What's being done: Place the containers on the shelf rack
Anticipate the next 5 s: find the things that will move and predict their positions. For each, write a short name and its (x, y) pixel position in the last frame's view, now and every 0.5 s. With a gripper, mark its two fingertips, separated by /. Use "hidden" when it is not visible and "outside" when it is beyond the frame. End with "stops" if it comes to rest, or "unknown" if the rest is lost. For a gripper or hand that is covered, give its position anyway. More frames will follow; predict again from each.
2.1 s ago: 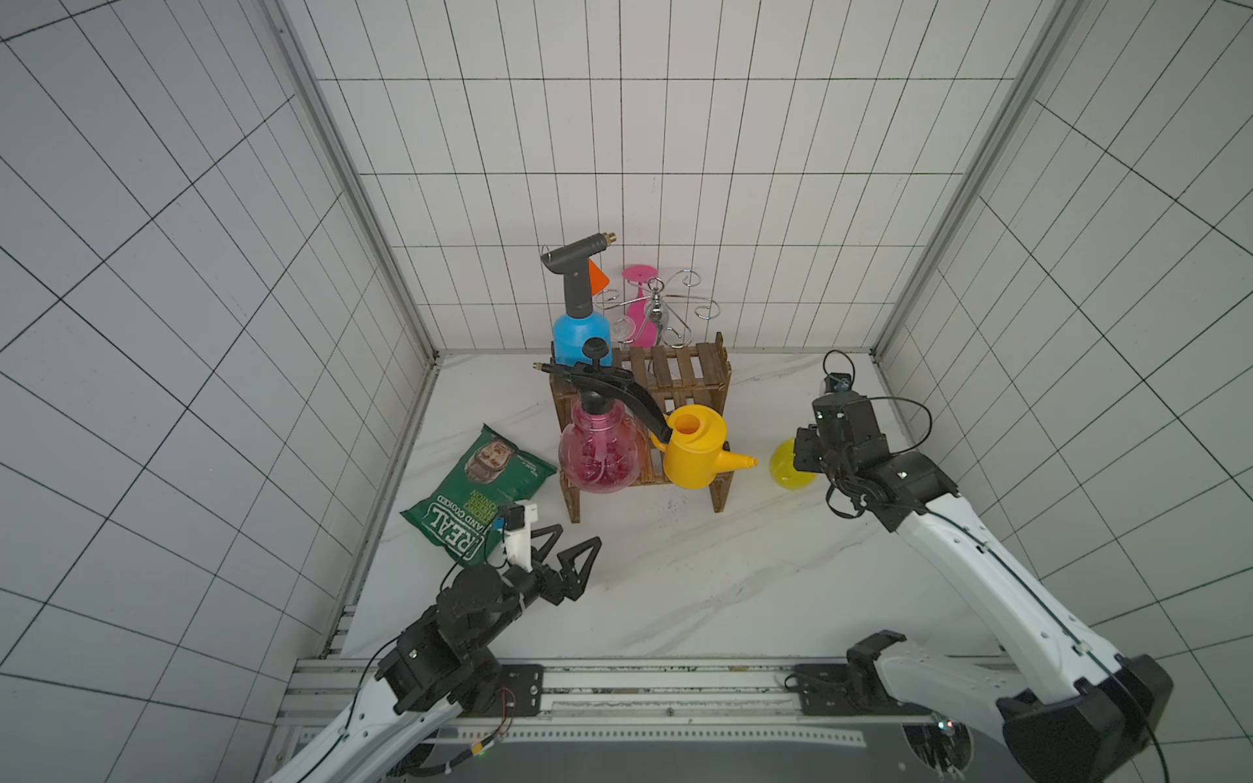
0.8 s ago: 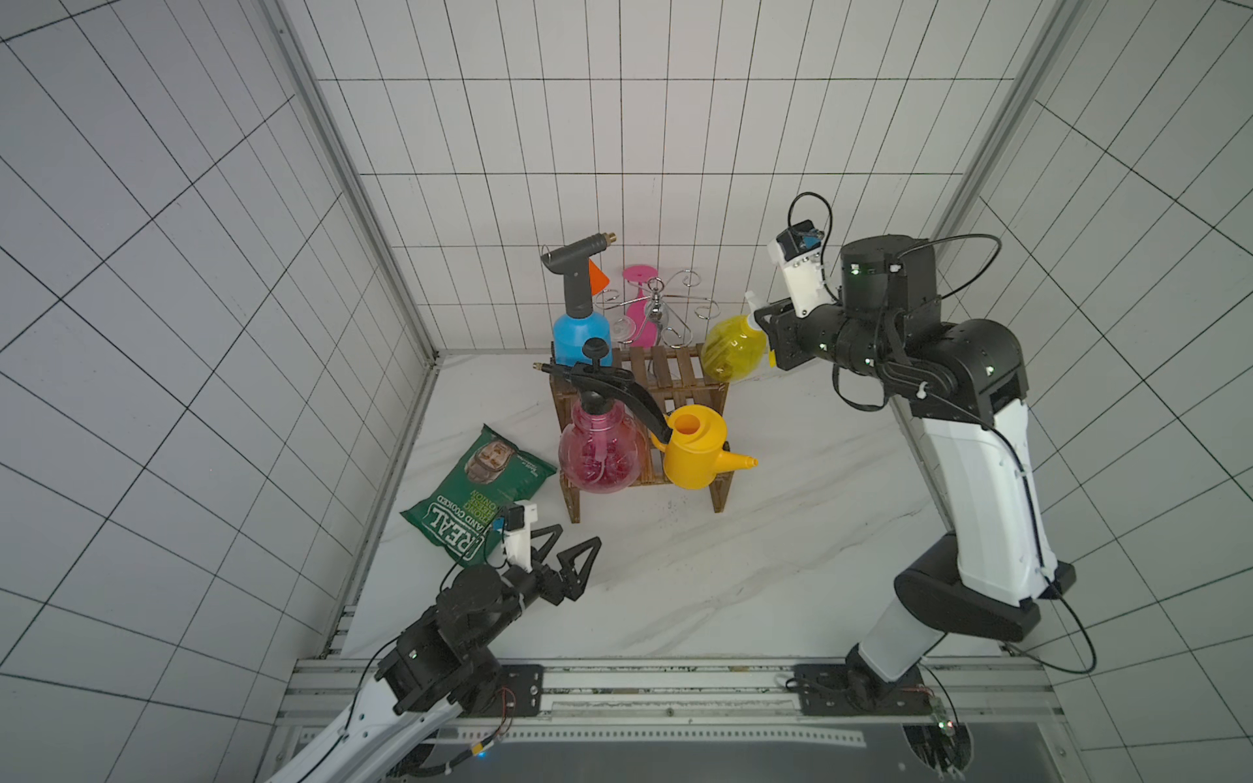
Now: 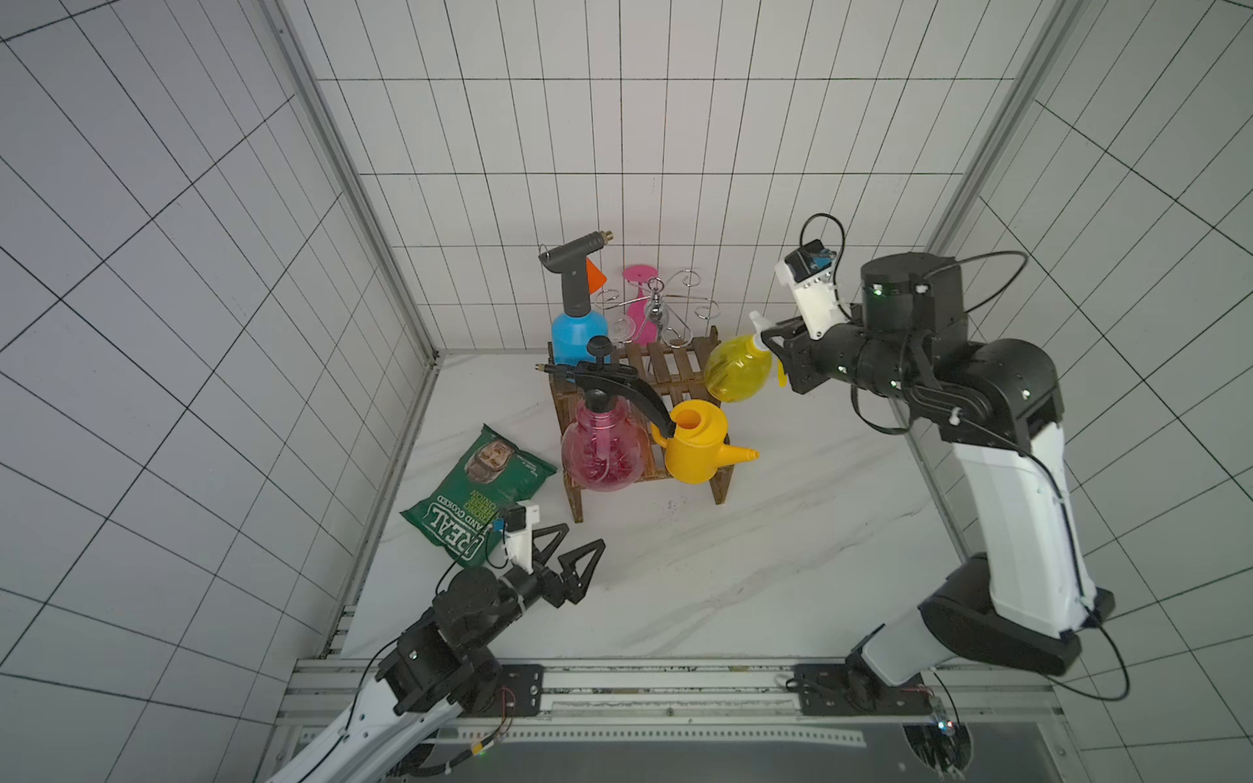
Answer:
yellow spray bottle: (742, 362) (787, 460) (715, 552) (697, 560) (680, 567) (666, 574) (664, 564) (664, 564) (692, 561) (721, 558) (756, 530)
robot's left gripper: (570, 528)/(603, 544) (627, 559)/(653, 603) (632, 563)/(654, 627) (660, 569)/(684, 630) (671, 573)/(691, 625) (664, 562)/(684, 610) (663, 555)/(684, 600) (662, 556)/(683, 599) (651, 547)/(678, 602) (637, 548)/(665, 602) (634, 548)/(665, 597)
robot's right gripper: (763, 333)/(771, 329) (822, 437)/(829, 431) (734, 510)/(737, 503) (689, 542)/(691, 535) (683, 554)/(686, 537) (684, 550)/(693, 516) (669, 530)/(673, 505) (661, 520)/(662, 504) (664, 514)/(664, 506) (740, 508)/(741, 499) (787, 480)/(790, 472)

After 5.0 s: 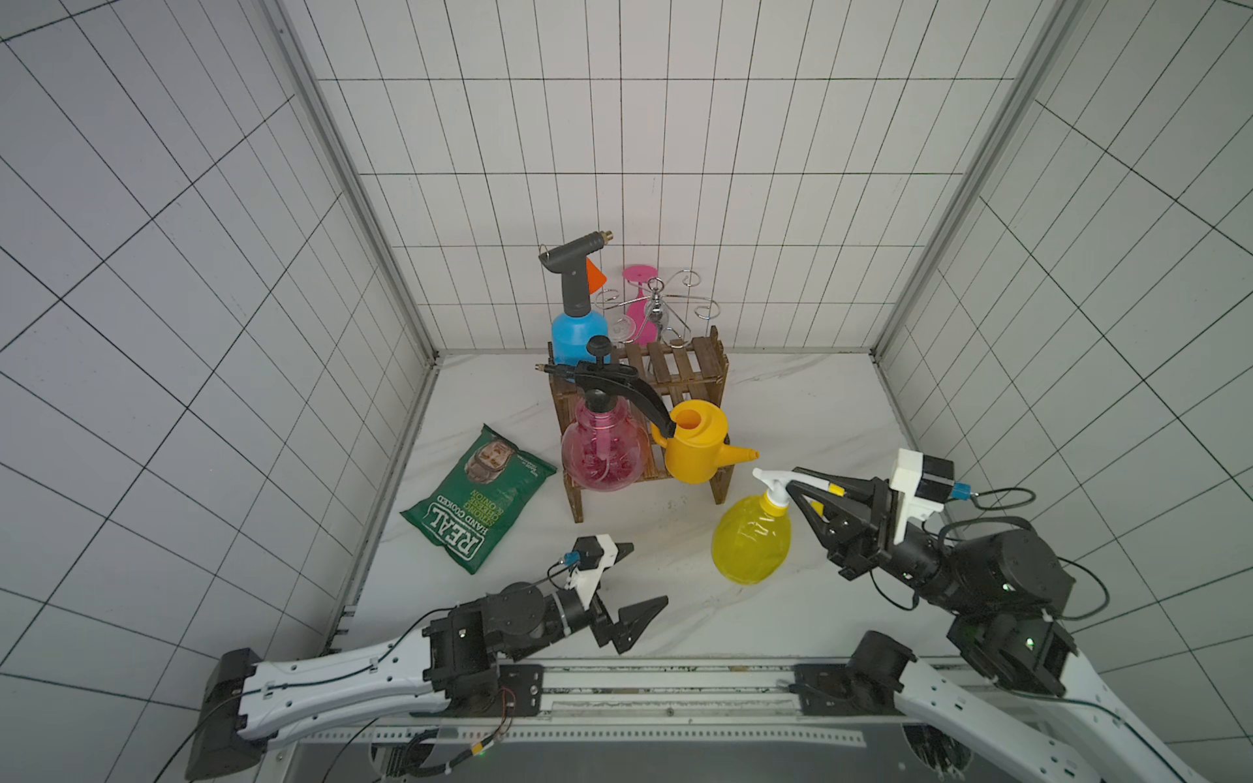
yellow spray bottle: (756, 530) (748, 419) (735, 330) (705, 330) (697, 336) stops
robot's left gripper: (634, 548)/(665, 597) (600, 536)/(635, 578) (593, 537)/(629, 576) (592, 538)/(629, 575) (592, 538)/(629, 575) (592, 537)/(629, 575) (592, 537)/(629, 575) (590, 537)/(627, 574) (584, 533)/(622, 567) (515, 511)/(566, 511) (456, 482)/(507, 462)
robot's right gripper: (787, 480)/(790, 472) (789, 334)/(797, 329) (747, 266)/(753, 262) (714, 273)/(719, 269) (703, 277)/(707, 274) (694, 281)/(701, 275) (681, 305)/(702, 285) (689, 308)/(721, 275) (756, 377)/(799, 344) (842, 476)/(894, 494) (836, 463)/(883, 478)

